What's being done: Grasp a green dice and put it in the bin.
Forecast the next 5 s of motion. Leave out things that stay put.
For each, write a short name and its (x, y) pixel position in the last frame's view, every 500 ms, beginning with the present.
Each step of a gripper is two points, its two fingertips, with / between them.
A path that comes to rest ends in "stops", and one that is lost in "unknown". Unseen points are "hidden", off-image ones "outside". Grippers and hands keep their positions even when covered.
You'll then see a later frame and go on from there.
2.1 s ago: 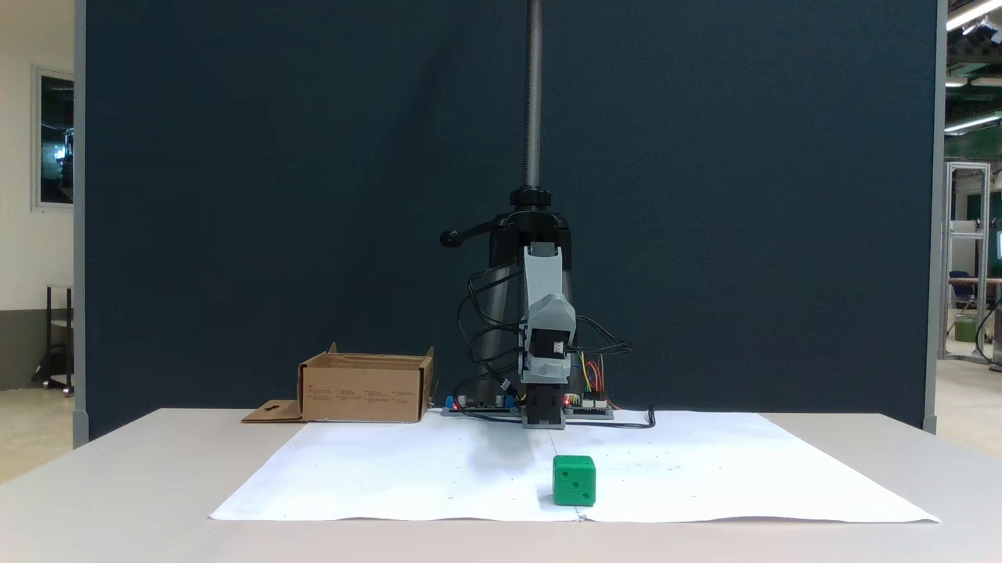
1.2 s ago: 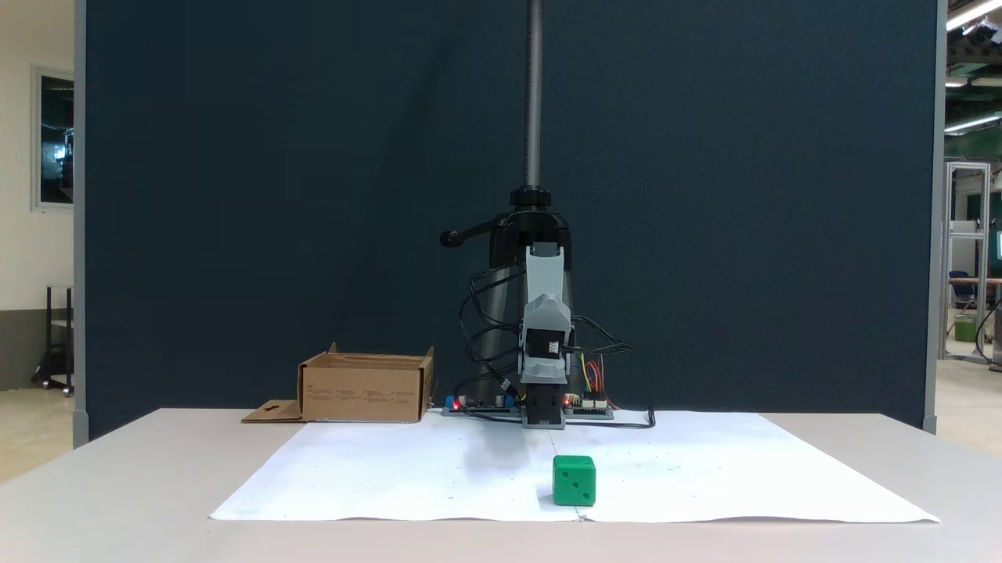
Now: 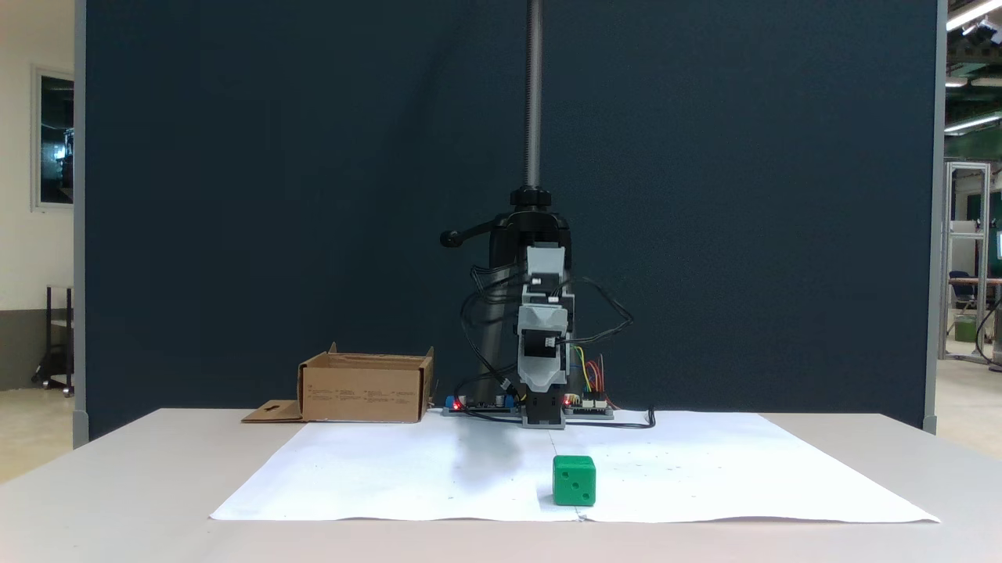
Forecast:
gripper: (546, 302)/(545, 352) (549, 327)/(548, 360) (561, 379)/(557, 389) (568, 419)/(567, 422) (573, 463)/(572, 457) (585, 485)/(581, 475) (590, 500)/(586, 486) (590, 505)/(586, 491) (587, 511)/(584, 496) stops

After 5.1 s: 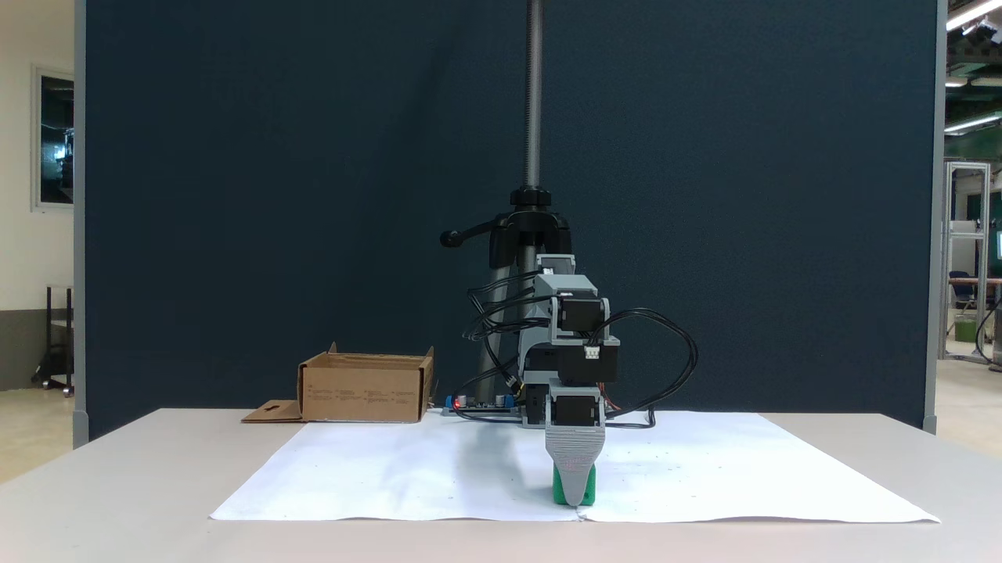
green dice: (575, 480) (575, 477) (546, 444) (443, 346) (377, 292) (365, 296) (372, 331) (376, 352) hidden hidden hidden
gripper: (583, 512)/(581, 500) (582, 510)/(580, 501) (547, 475)/(551, 471) (405, 338)/(423, 350) (325, 277)/(346, 292) (327, 280)/(346, 292) (339, 326)/(359, 332) (330, 359)/(367, 364) (301, 334)/(337, 349) (298, 223)/(322, 263) (420, 238)/(441, 283)

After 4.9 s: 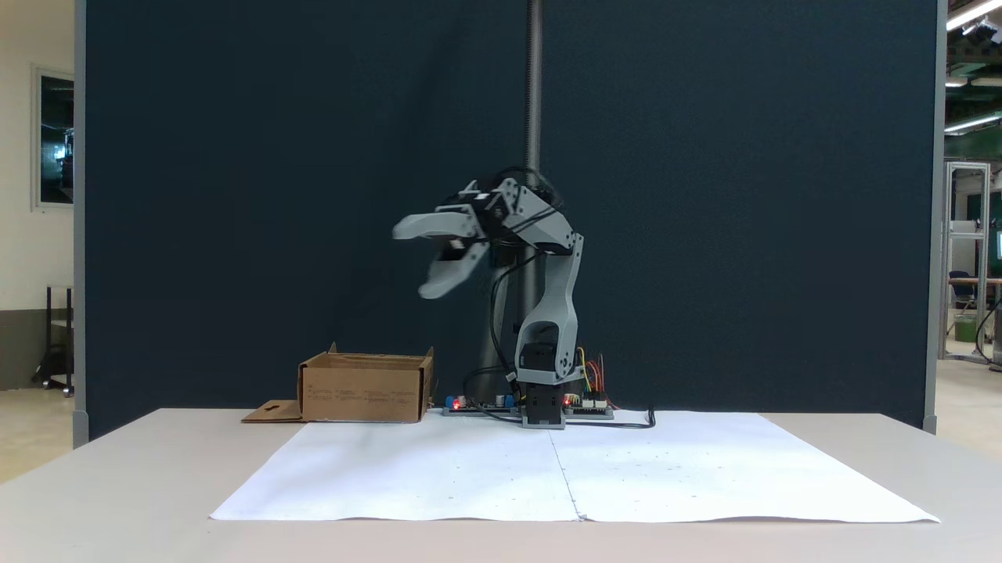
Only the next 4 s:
gripper: (390, 217)/(411, 264) (524, 344)/(535, 376) (529, 370)/(537, 407) (544, 360)/(547, 404) (545, 340)/(547, 390) (545, 326)/(547, 377) (541, 307)/(543, 361) stops

